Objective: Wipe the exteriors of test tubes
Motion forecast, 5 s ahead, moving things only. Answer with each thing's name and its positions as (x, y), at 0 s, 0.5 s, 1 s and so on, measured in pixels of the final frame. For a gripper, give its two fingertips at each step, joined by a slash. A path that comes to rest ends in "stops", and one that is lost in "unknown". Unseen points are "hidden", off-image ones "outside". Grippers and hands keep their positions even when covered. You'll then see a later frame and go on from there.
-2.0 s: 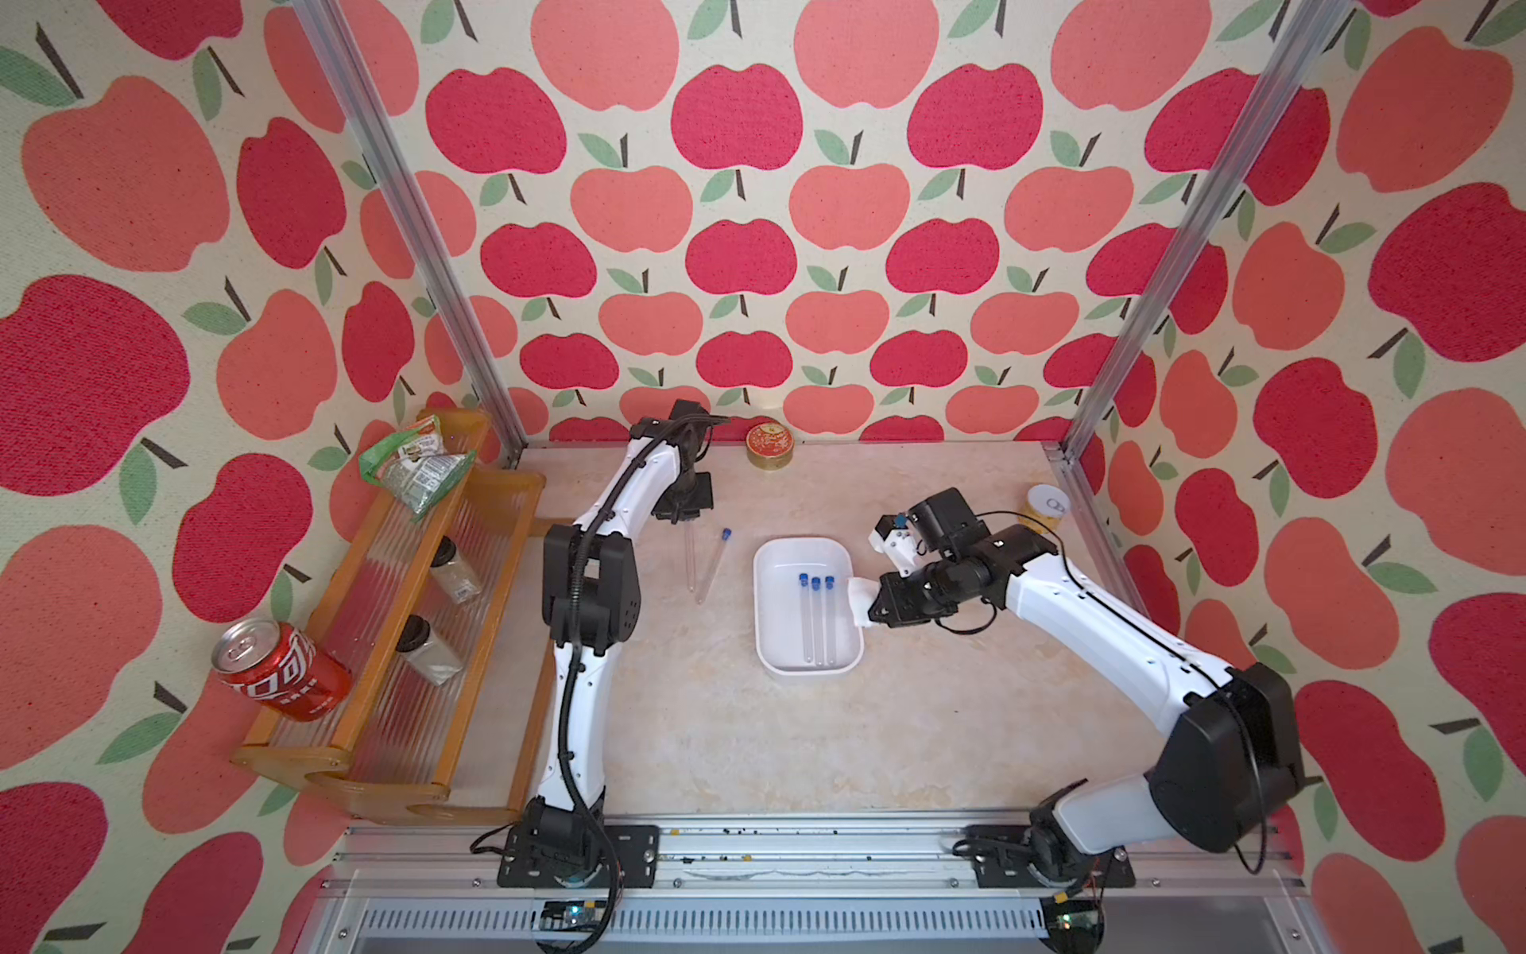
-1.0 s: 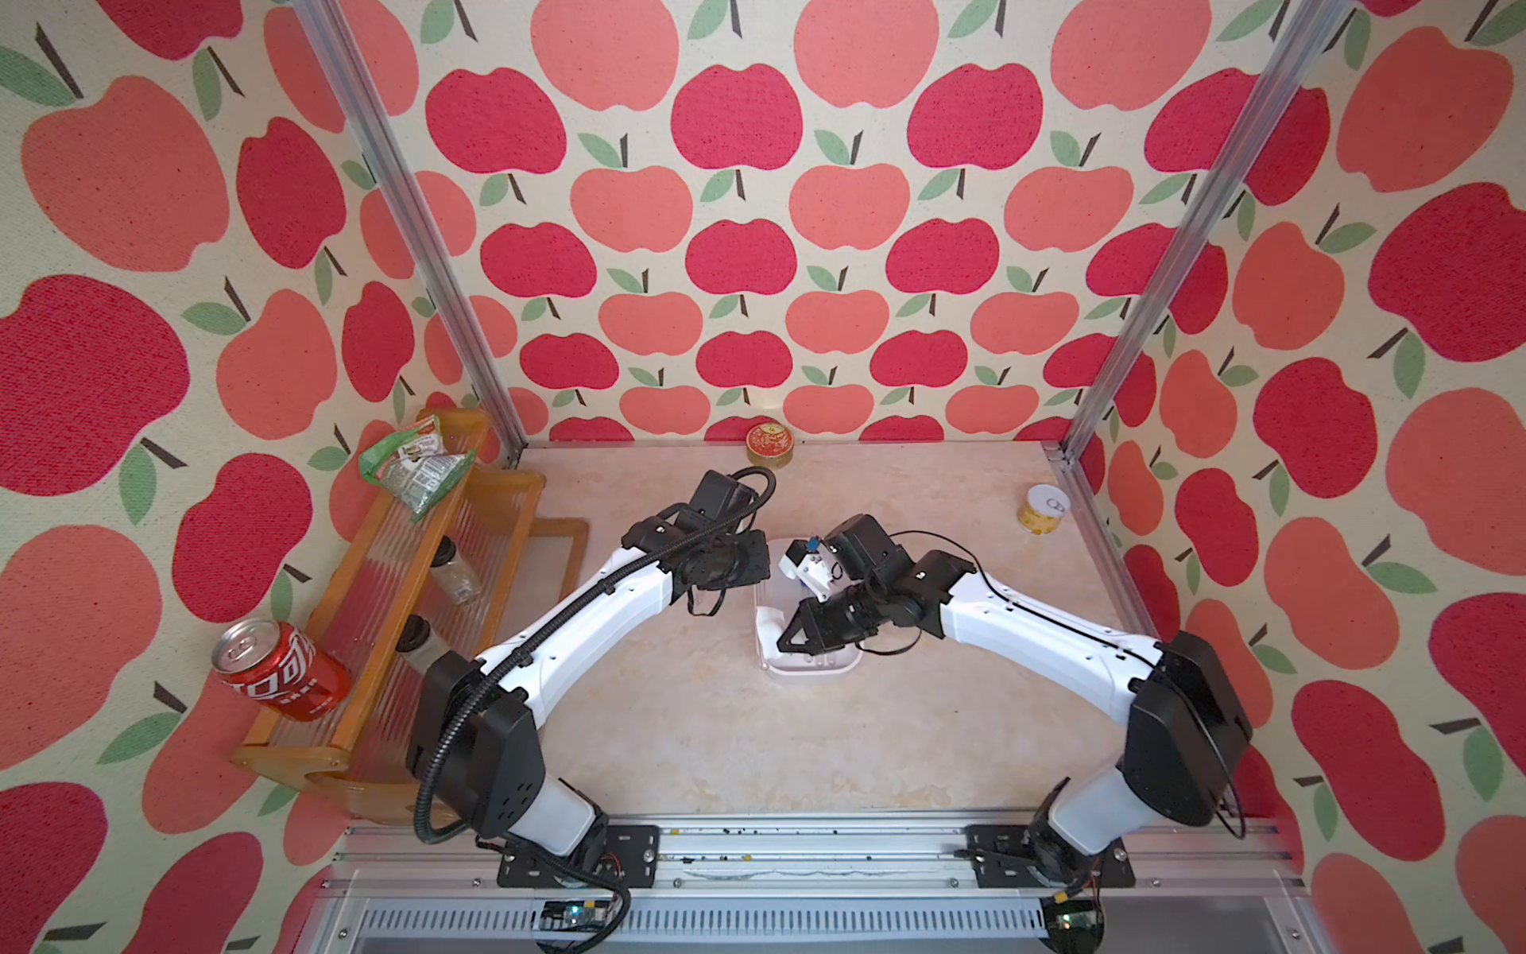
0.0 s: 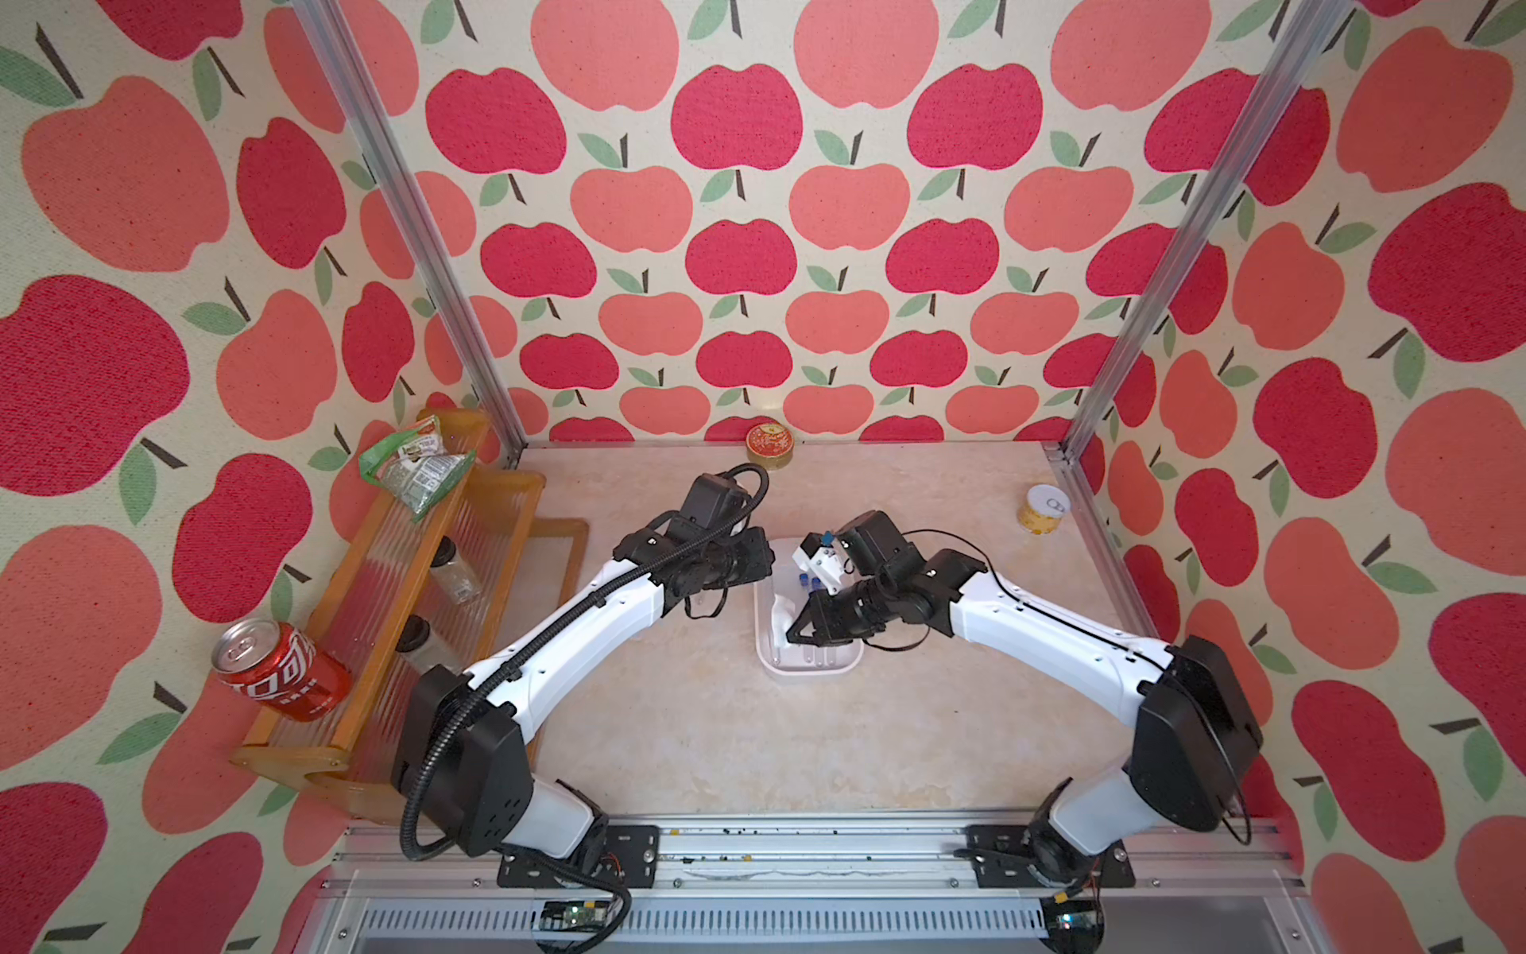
white wipe: (787, 618) (796, 622) (796, 592) (800, 610) (804, 627) (806, 617) (806, 579) (808, 607) (806, 627) (805, 591) (807, 584)
robot's right gripper: (788, 634)/(789, 634) (793, 639)/(794, 639) (793, 591)/(794, 591) (802, 643)/(804, 643) (819, 657)/(820, 657) (807, 632)/(808, 632) (801, 591)/(802, 591) (802, 618)/(803, 618) (803, 646)/(804, 646) (797, 595)/(798, 595) (800, 590)/(801, 590)

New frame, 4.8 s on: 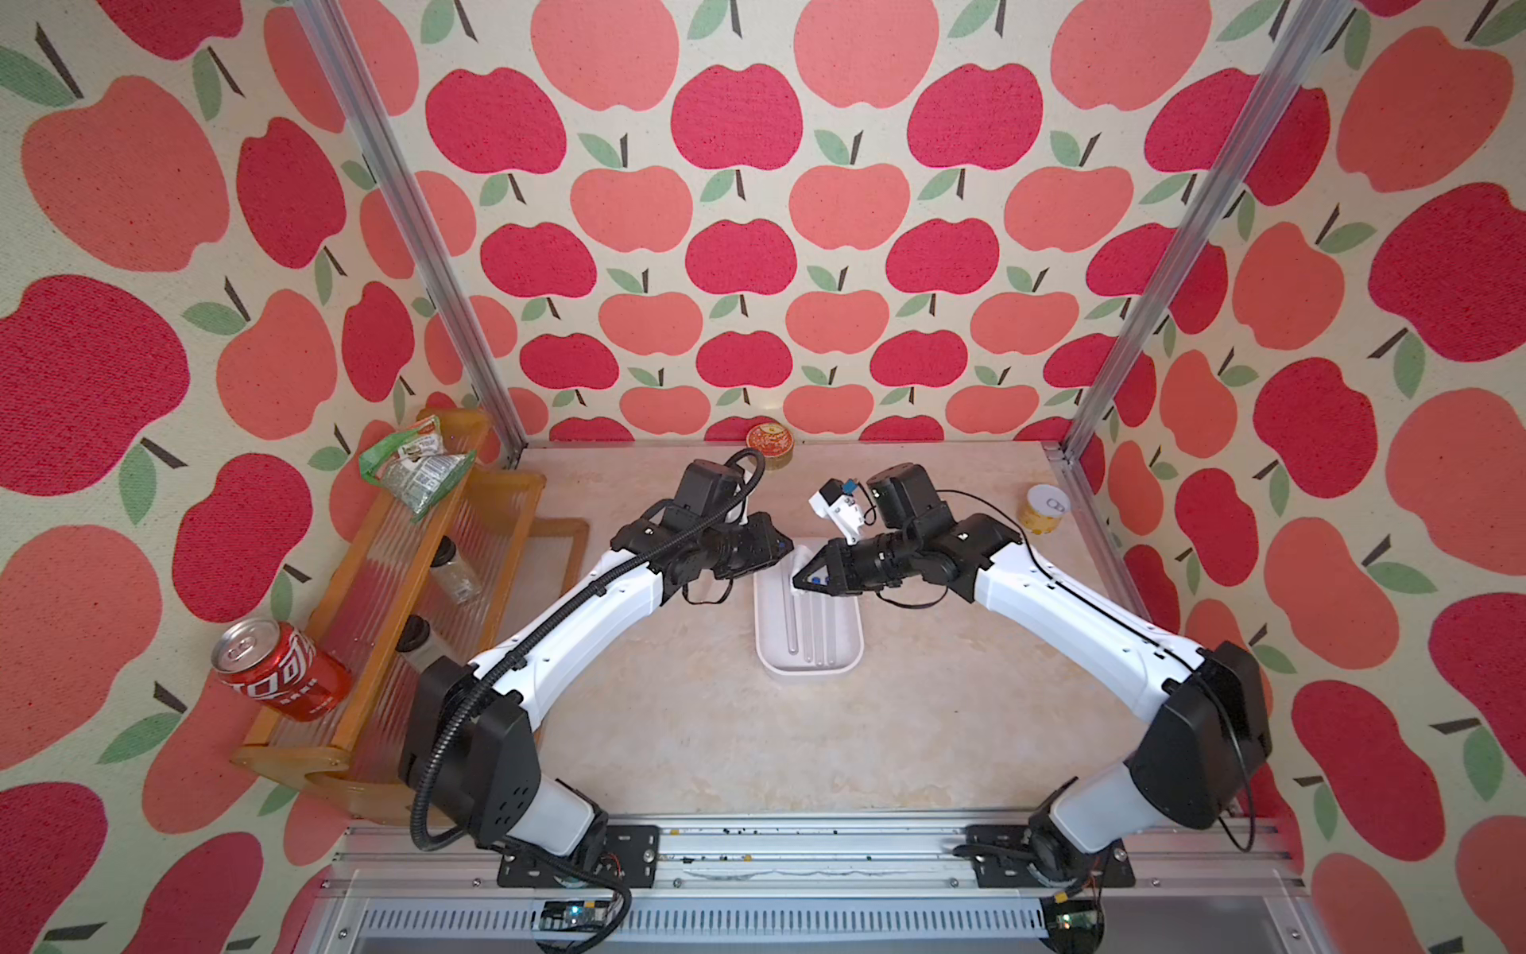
white wipe: (804, 565) (810, 610) (808, 630) (804, 572) (804, 576) (806, 630) (808, 572) (811, 601) (809, 633) (798, 661) (798, 632)
robot's right gripper: (796, 580)/(797, 580) (805, 630)/(806, 630) (804, 649)/(805, 649) (794, 585)/(795, 585) (793, 594)/(794, 594) (800, 651)/(801, 651) (799, 585)/(801, 585) (802, 584)/(803, 584) (812, 658)/(813, 658) (803, 674)/(804, 674) (805, 644)/(806, 644)

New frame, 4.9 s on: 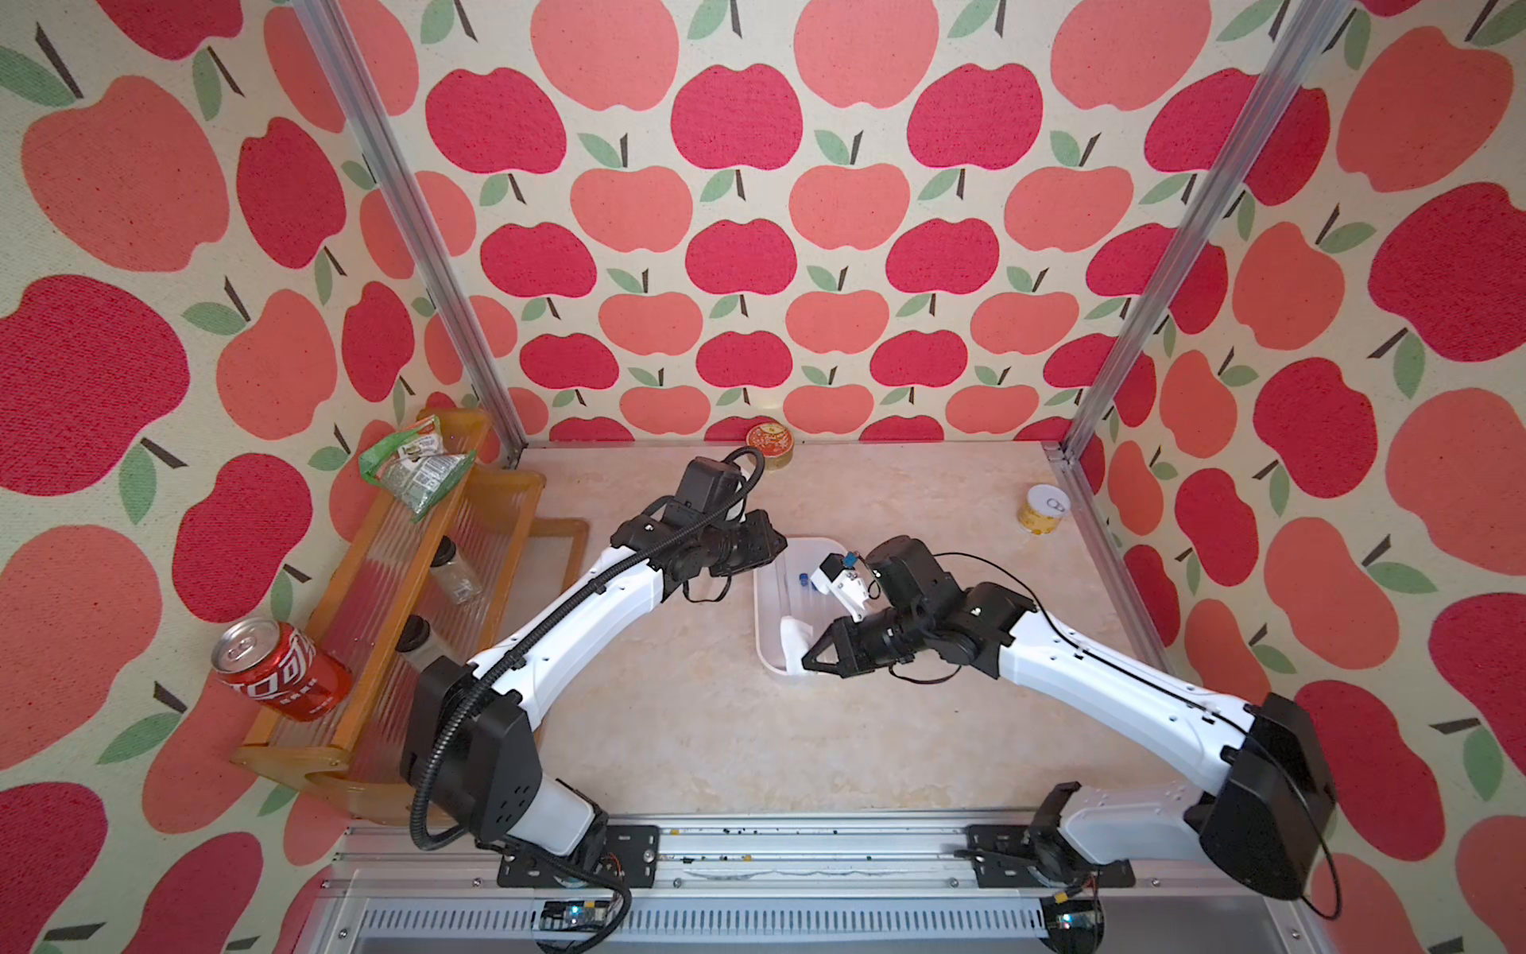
white wipe: (796, 646) (802, 592) (802, 594) (801, 612) (801, 603) (801, 591) (804, 628) (803, 635) (802, 623) (801, 612) (806, 626)
robot's right gripper: (803, 660)/(805, 660) (806, 598)/(807, 598) (800, 596)/(801, 596) (808, 661)/(809, 660) (805, 618)/(807, 618) (801, 594)/(802, 594) (809, 667)/(810, 666) (798, 612)/(799, 612) (808, 639)/(810, 639) (816, 657)/(817, 657) (803, 601)/(805, 601)

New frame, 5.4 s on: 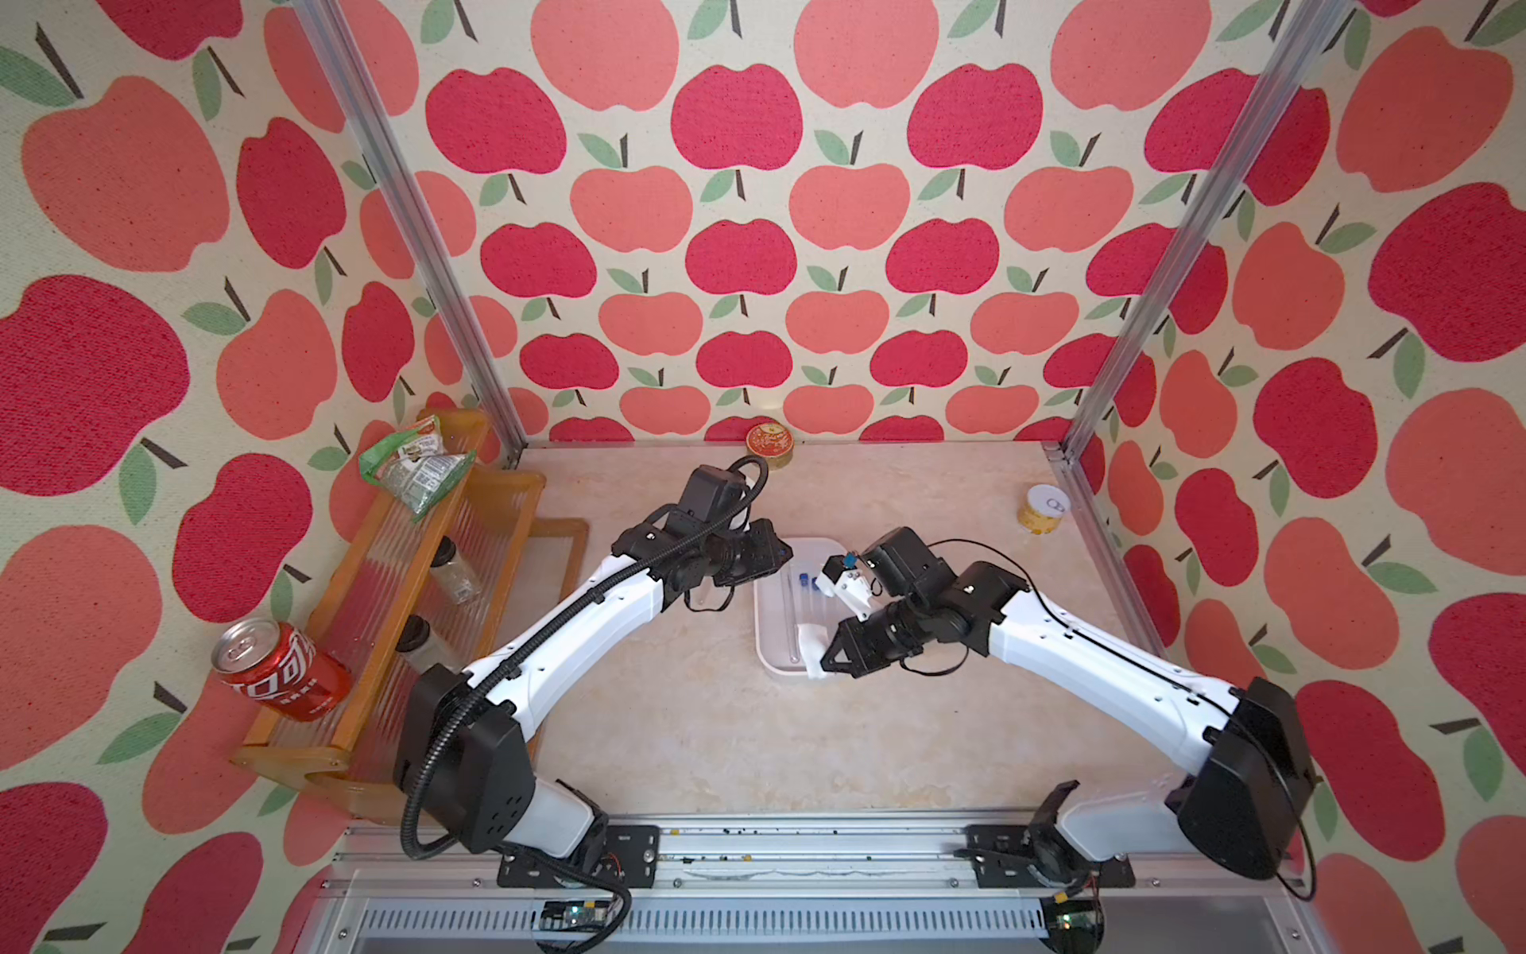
white wipe: (813, 649) (811, 634) (815, 648) (820, 662) (818, 665) (806, 651) (808, 627) (811, 603) (813, 580) (804, 625) (798, 638)
robot's right gripper: (822, 662)/(823, 662) (812, 645)/(813, 644) (813, 597)/(814, 597) (816, 648)/(817, 648) (831, 676)/(832, 676) (809, 664)/(810, 664) (813, 641)/(814, 641) (812, 590)/(813, 590) (808, 596)/(810, 596) (794, 651)/(795, 651) (813, 658)/(814, 657)

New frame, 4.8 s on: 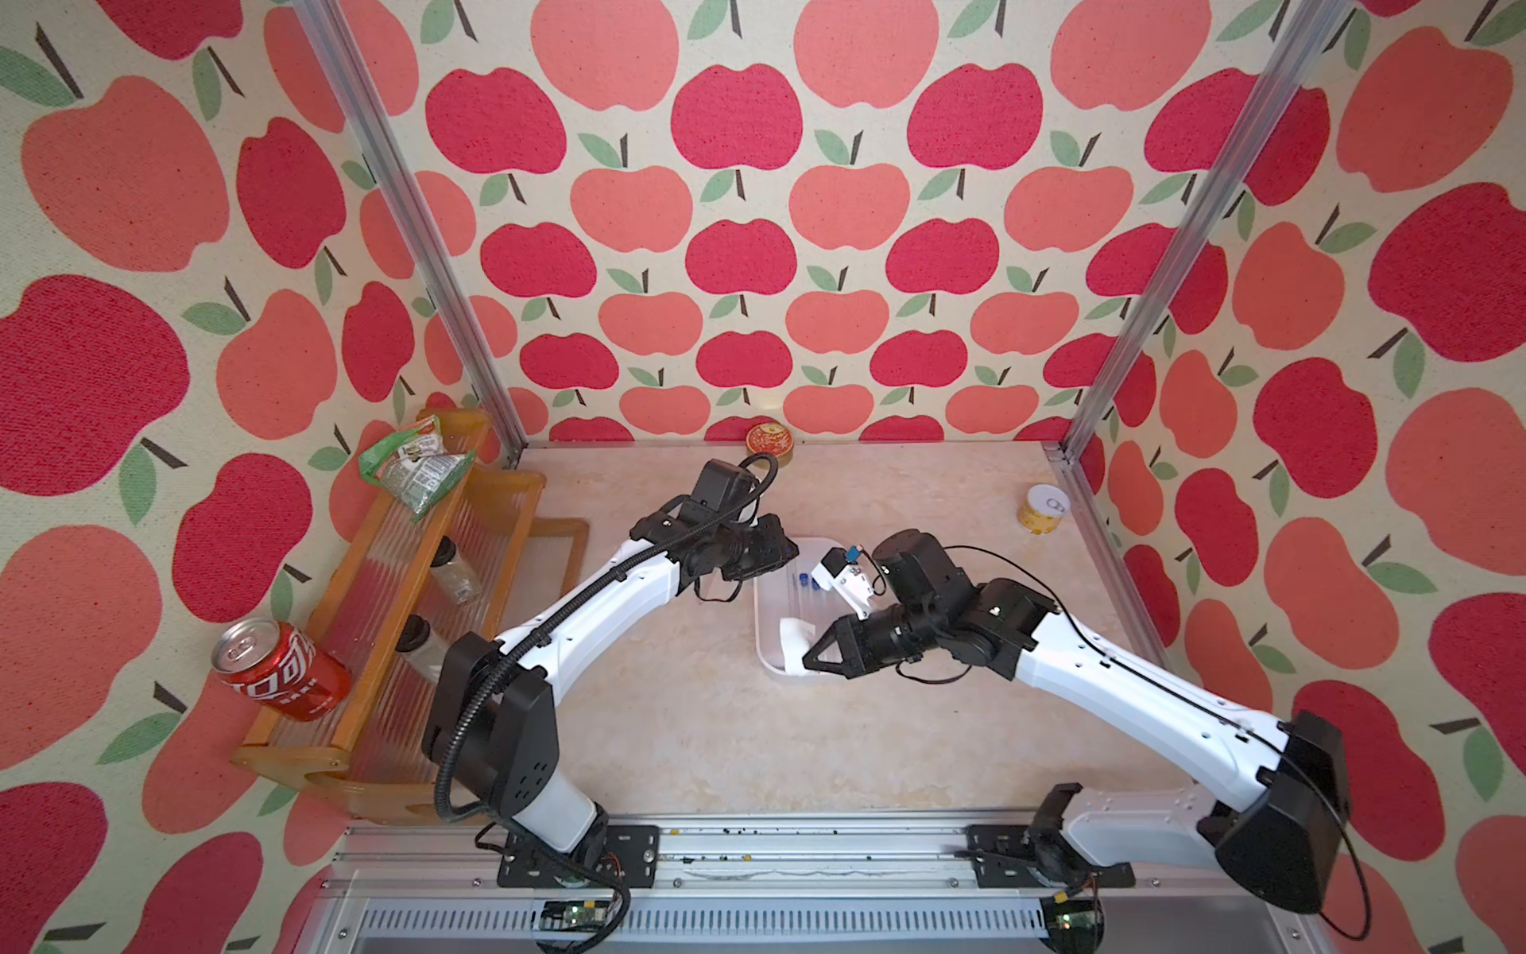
white wipe: (796, 646) (801, 620) (812, 637) (854, 646) (908, 643) (922, 638) (935, 636) (937, 642) (938, 643) (924, 634) (914, 628)
robot's left gripper: (788, 555)/(795, 552) (794, 553)/(801, 550) (794, 553)/(802, 551) (790, 547)/(797, 544) (790, 552)/(797, 550) (789, 561)/(796, 559) (793, 569)/(800, 568) (782, 578)/(791, 577) (782, 576)/(795, 575) (768, 541)/(803, 536) (676, 512)/(731, 507)
robot's right gripper: (805, 661)/(806, 660) (809, 634)/(810, 634) (815, 603)/(816, 602) (858, 684)/(859, 684) (917, 651)/(919, 651) (935, 648)/(936, 648) (941, 653)/(943, 653) (944, 659)/(946, 659) (945, 660)/(947, 660) (932, 656)/(934, 656) (918, 642)/(919, 642)

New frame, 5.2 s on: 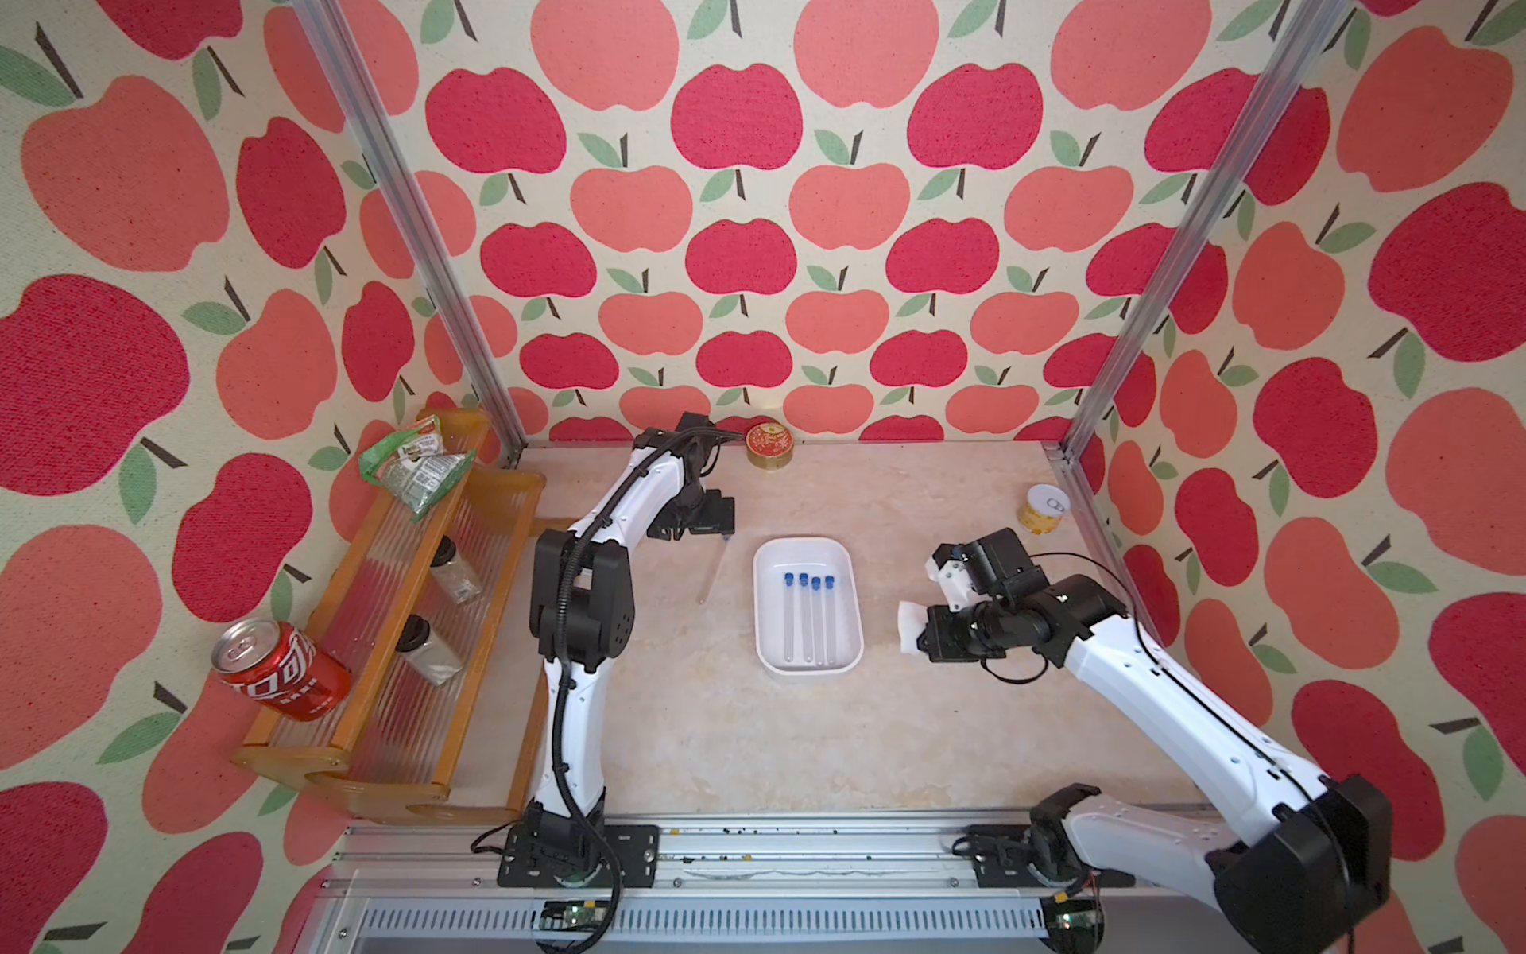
blue-capped test tube: (715, 565) (715, 565) (715, 565) (715, 565) (715, 565) (715, 565) (715, 565) (716, 566) (718, 568) (721, 562) (725, 527)
white wipe: (913, 627) (915, 616) (916, 608) (916, 608) (916, 608) (916, 607) (916, 606) (916, 606) (915, 606) (897, 602) (820, 577)
robot's left gripper: (672, 537)/(725, 534) (688, 523)/(726, 524) (712, 510)/(737, 513) (717, 522)/(739, 526) (719, 530)/(736, 533) (720, 532)/(734, 535) (720, 534)/(734, 536) (720, 536)/(734, 539) (726, 537)/(731, 538) (728, 533)/(733, 534) (737, 485)/(742, 485)
robot's right gripper: (919, 641)/(920, 641) (920, 622)/(921, 623) (921, 620)/(922, 621) (922, 620)/(923, 620) (921, 619)/(922, 619) (921, 619)/(922, 619) (921, 619)/(922, 619) (921, 619)/(922, 619) (921, 619)/(922, 619) (908, 614)/(909, 615) (818, 582)/(819, 583)

